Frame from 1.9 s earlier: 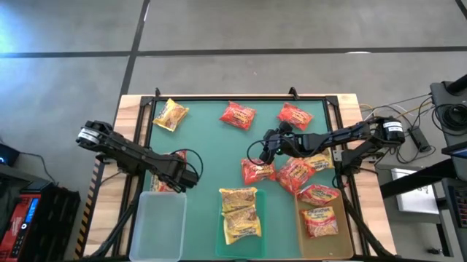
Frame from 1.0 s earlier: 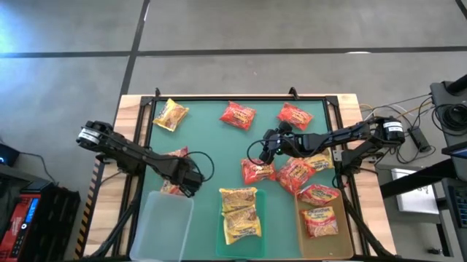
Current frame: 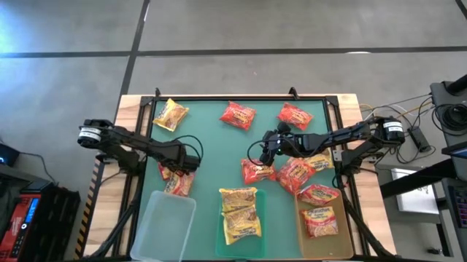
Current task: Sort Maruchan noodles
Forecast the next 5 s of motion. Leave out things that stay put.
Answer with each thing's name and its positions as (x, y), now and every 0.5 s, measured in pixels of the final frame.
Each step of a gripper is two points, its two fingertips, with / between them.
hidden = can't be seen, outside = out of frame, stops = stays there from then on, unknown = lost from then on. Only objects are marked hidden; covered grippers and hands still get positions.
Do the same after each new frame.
pink-red ramen packet: (171, 167) (186, 162) (206, 155) (216, 154) (215, 154) (220, 152) (231, 148) stops
pink-red ramen packet: (180, 183) (185, 183) (191, 181) stops
robot's left gripper: (163, 157)/(170, 163) (177, 154)/(184, 160) (196, 147)/(203, 153) (217, 143)/(223, 149) (207, 155)/(213, 161) (210, 151)/(216, 157) (222, 147)/(227, 153) (220, 152)/(224, 159) stops
robot's right gripper: (260, 144)/(264, 137) (260, 144)/(264, 136) (260, 144)/(264, 136) (260, 144)/(264, 136) (260, 144)/(264, 137) (258, 143)/(264, 136) (256, 141)/(261, 134) (249, 141)/(253, 136) (243, 142)/(246, 139) (239, 146)/(241, 143) (238, 149)/(241, 146)

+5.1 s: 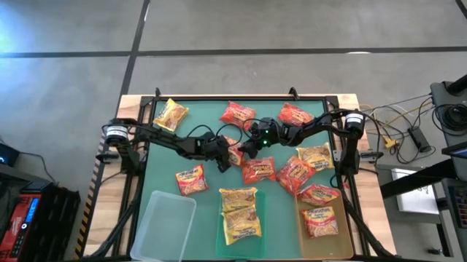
pink-red ramen packet: (230, 151) (230, 152) (230, 152) (230, 153) (231, 154) (230, 154) (229, 155) (229, 156) (230, 158) (232, 158) (246, 168)
robot's left gripper: (222, 150)/(227, 158) (223, 148)/(227, 155) (215, 146)/(220, 153) (222, 152)/(228, 158) (220, 155)/(225, 162) (218, 157)/(223, 163) (219, 157)/(223, 162) (220, 157)/(225, 162) (219, 155)/(222, 161) (208, 146)/(213, 152) (206, 142)/(212, 147)
robot's right gripper: (238, 149)/(241, 146) (239, 149)/(240, 148) (240, 149)/(240, 148) (239, 149)/(239, 148) (238, 151)/(239, 147) (236, 147)/(239, 143) (234, 157)/(236, 153) (233, 156)/(234, 153) (235, 157)/(235, 157) (234, 153)/(234, 153) (251, 159)/(251, 159)

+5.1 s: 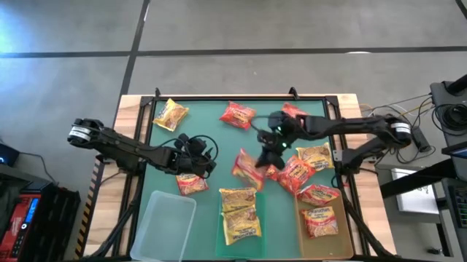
pink-red ramen packet: (249, 170) (280, 185) (311, 200) (318, 203) stops
robot's left gripper: (206, 142)/(212, 147) (207, 142)/(213, 147) (208, 142)/(214, 147) (208, 142)/(214, 147) (209, 142)/(214, 147) (209, 141)/(215, 146) (209, 141)/(215, 146) (209, 136)/(215, 140) (216, 130)/(222, 134) (223, 124)/(229, 129) (223, 120)/(229, 125)
robot's right gripper: (256, 166)/(256, 166) (297, 206)/(297, 206) (324, 210)/(324, 210) (329, 201)/(330, 199) (302, 175)/(303, 171) (279, 141)/(281, 136) (266, 141)/(267, 137) (258, 137)/(259, 133) (248, 131)/(250, 128) (245, 124)/(247, 121) (242, 118)/(245, 116)

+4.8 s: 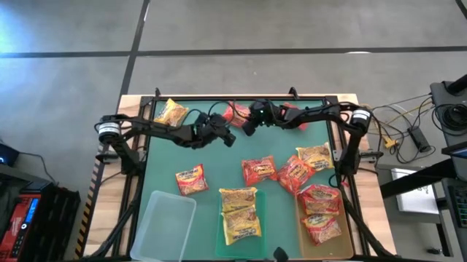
red ramen packet: (238, 115) (237, 121) (235, 143) (237, 147) (236, 146) (236, 145) (235, 143) (238, 143) (239, 144) (241, 143) (243, 142)
robot's left gripper: (224, 121)/(229, 125) (221, 124)/(227, 128) (221, 140)/(226, 145) (222, 147)/(226, 151) (220, 148)/(225, 153) (216, 141)/(222, 145) (220, 141)/(227, 143) (232, 142)/(237, 145) (232, 141)/(238, 144) (235, 139)/(241, 142) (236, 138)/(239, 139)
robot's right gripper: (246, 118)/(249, 115) (240, 124)/(242, 122) (239, 153)/(240, 150) (244, 152)/(244, 148) (250, 155)/(250, 152) (250, 154)/(251, 151) (250, 151)/(251, 149) (251, 151)/(251, 149) (249, 145)/(249, 143) stops

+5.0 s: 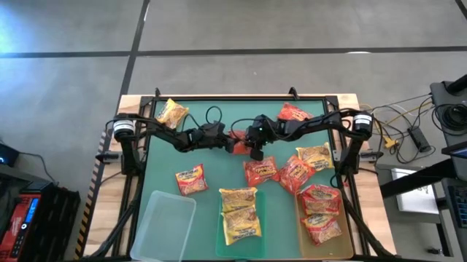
red ramen packet: (243, 142) (242, 140) (225, 154) (184, 198) (163, 206) (164, 201) (159, 196) (160, 196) (165, 199) stops
robot's left gripper: (236, 138)/(239, 139) (236, 138)/(236, 138) (223, 149)/(223, 149) (181, 194)/(181, 194) (161, 201)/(161, 202) (164, 194)/(164, 195) (161, 192)/(161, 193) (162, 191)/(162, 195) (161, 169)/(162, 176) (175, 151)/(179, 157) (189, 159)/(192, 165)
robot's right gripper: (245, 145)/(245, 143) (253, 142)/(253, 139) (260, 133)/(261, 130) stops

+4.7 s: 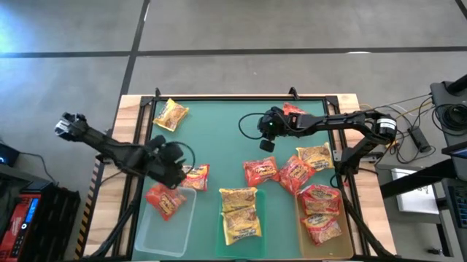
pink-red ramen packet: (194, 177) (194, 177) (194, 178) (203, 159) (207, 152) (207, 152) (207, 152) (207, 152) (207, 152) (208, 152) (211, 149)
robot's left gripper: (181, 152)/(186, 158) (190, 164)/(193, 170) (189, 174)/(191, 180) (202, 150)/(205, 155) (208, 151)/(212, 156) (197, 154)/(202, 159) (194, 148)/(201, 151) (190, 149)/(196, 153) (194, 155)/(199, 159) (195, 151)/(200, 153) (202, 155)/(207, 157)
robot's right gripper: (260, 131)/(261, 129) (260, 131)/(261, 129) (260, 131)/(261, 129) (260, 131)/(261, 129) (260, 131)/(261, 129) (260, 131)/(261, 129) (260, 131)/(261, 129) (262, 127)/(263, 125) (262, 127)/(263, 125) (259, 125)/(260, 123) (255, 122)/(256, 120)

